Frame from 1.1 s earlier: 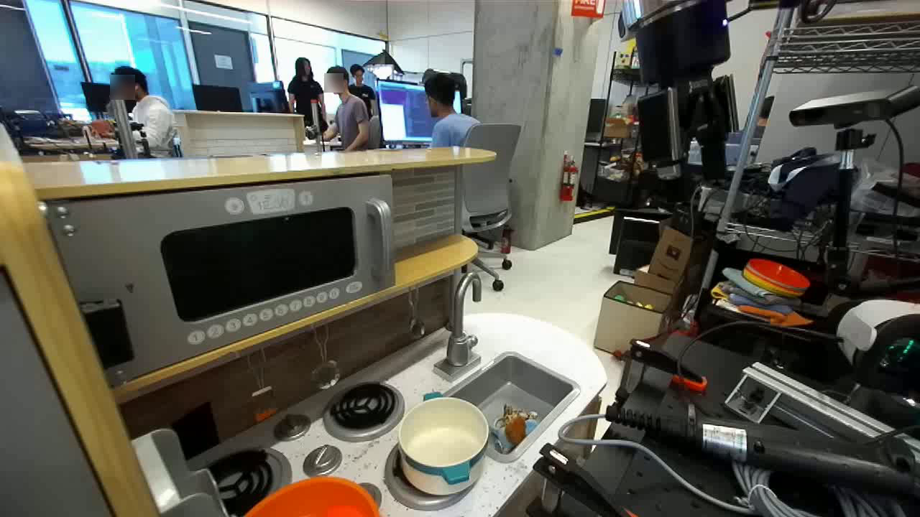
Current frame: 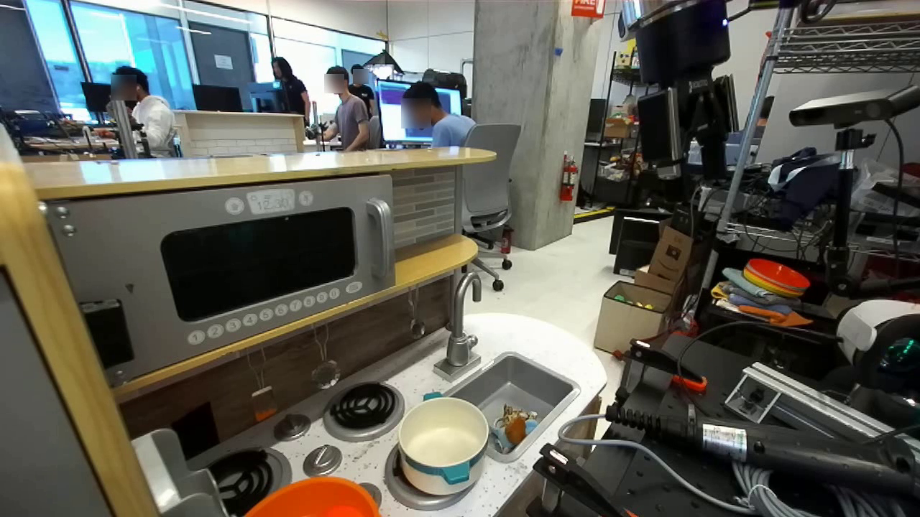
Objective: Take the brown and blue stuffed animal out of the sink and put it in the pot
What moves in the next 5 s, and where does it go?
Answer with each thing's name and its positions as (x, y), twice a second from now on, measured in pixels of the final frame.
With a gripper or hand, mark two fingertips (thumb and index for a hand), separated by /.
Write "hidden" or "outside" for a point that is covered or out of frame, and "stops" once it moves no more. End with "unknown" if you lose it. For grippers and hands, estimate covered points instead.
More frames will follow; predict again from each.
brown and blue stuffed animal: (513, 428) (513, 428) (513, 428) (513, 428) (513, 428) (513, 428) (513, 428) (513, 428) (513, 428) (513, 428) (510, 406)
human hand: outside (910, 175)/(901, 190) (872, 198)/(861, 211) (824, 226)/(811, 238) (786, 256)/(771, 268) (766, 285)/(752, 298) (754, 307)/(738, 319) (754, 321)/(740, 331) (756, 325)/(742, 335) (766, 302)/(752, 314) (791, 268)/(776, 277)
gripper: (715, 178)/(681, 200) (713, 179)/(679, 201) (684, 206)/(647, 227) (631, 274)/(595, 296) (585, 313)/(556, 337) (550, 341)/(527, 367) (526, 383)/(511, 414) (513, 395)/(500, 427) (514, 412)/(504, 447) (510, 428)/(505, 446) (501, 411)/(500, 414)

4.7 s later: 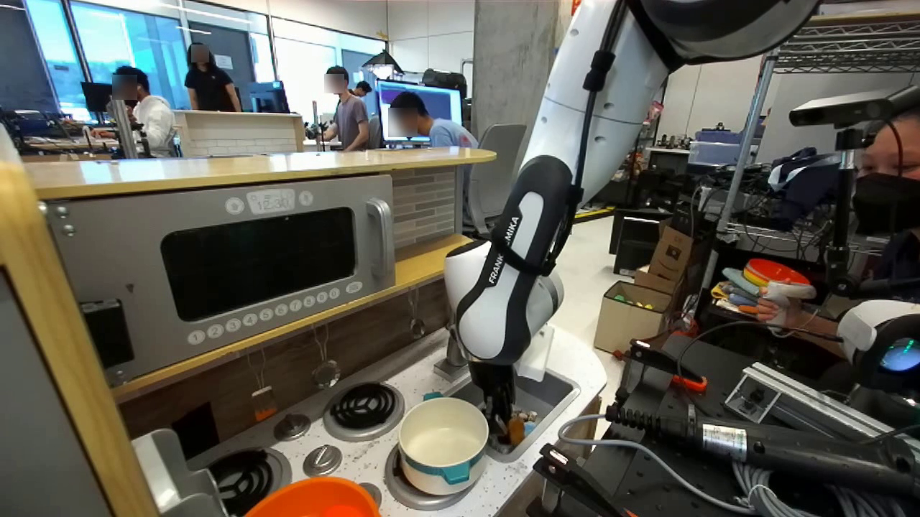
brown and blue stuffed animal: (513, 428) (508, 396) (512, 370) (519, 345) (506, 359) (492, 375) (477, 392) (460, 406) (453, 423) (448, 438) (448, 438)
human hand: (770, 292)/(756, 304) (802, 257)/(786, 264) (825, 238)/(804, 244) (847, 224)/(820, 229) (820, 237)/(795, 242) (790, 252)/(768, 257) (760, 267)/(740, 271) (752, 267)/(728, 269) (784, 245)/(759, 243) (821, 220)/(796, 215) (865, 199)/(838, 196)
gripper: (509, 430)/(506, 441) (501, 396)/(500, 398) (512, 373)/(511, 375) (514, 344)/(513, 346) (508, 349)/(507, 352) (481, 370)/(480, 373) (467, 389)/(466, 392) (452, 399)/(450, 403) (448, 395)/(432, 419) (457, 371)/(425, 414) (485, 328)/(451, 364)

